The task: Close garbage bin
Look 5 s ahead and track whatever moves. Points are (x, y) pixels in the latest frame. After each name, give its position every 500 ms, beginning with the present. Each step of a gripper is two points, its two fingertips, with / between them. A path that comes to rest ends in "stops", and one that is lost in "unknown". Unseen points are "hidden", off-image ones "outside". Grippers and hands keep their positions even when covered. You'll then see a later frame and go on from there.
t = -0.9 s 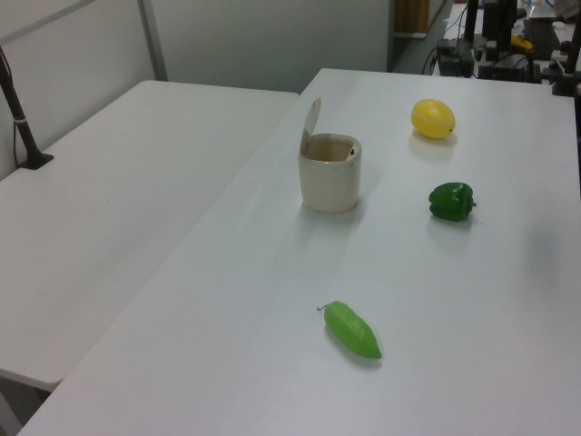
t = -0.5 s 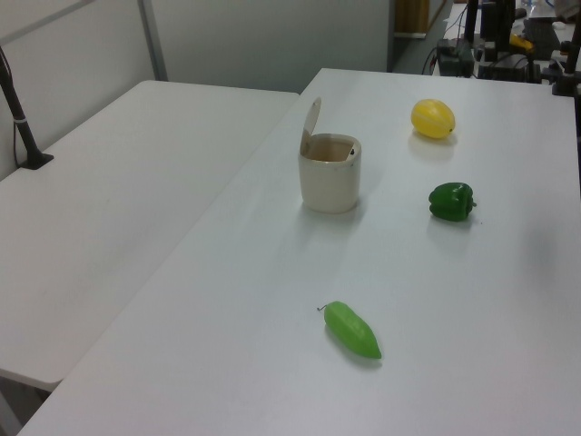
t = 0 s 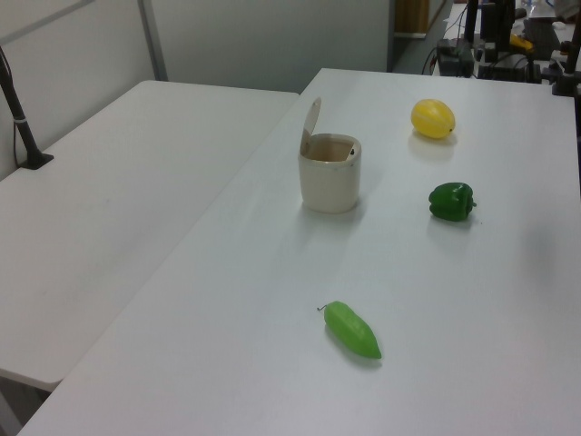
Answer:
cream garbage bin lid: (310, 125) (310, 125) (310, 125) (310, 125) (310, 125) (310, 125) (310, 125) (314, 127) (321, 135) (328, 144) (330, 148)
gripper: (505, 51)/(493, 62) (501, 61)/(496, 66) (485, 70)/(484, 70) (417, 76)/(417, 76) (354, 56)/(354, 56) (313, 69)/(312, 70) (300, 90)/(299, 91) (307, 106)/(306, 107) (336, 118)/(335, 118) (346, 143)/(345, 144) (347, 148)/(347, 148)

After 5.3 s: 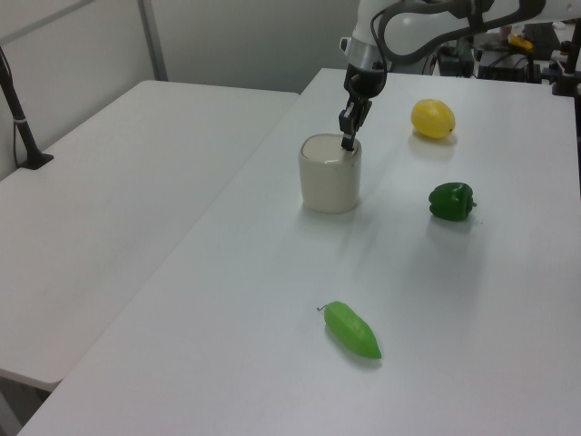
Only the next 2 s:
gripper: (347, 148)/(347, 148) (364, 124)/(364, 124) (437, 84)/(431, 88) (491, 60)/(481, 73) (512, 53)/(502, 65)

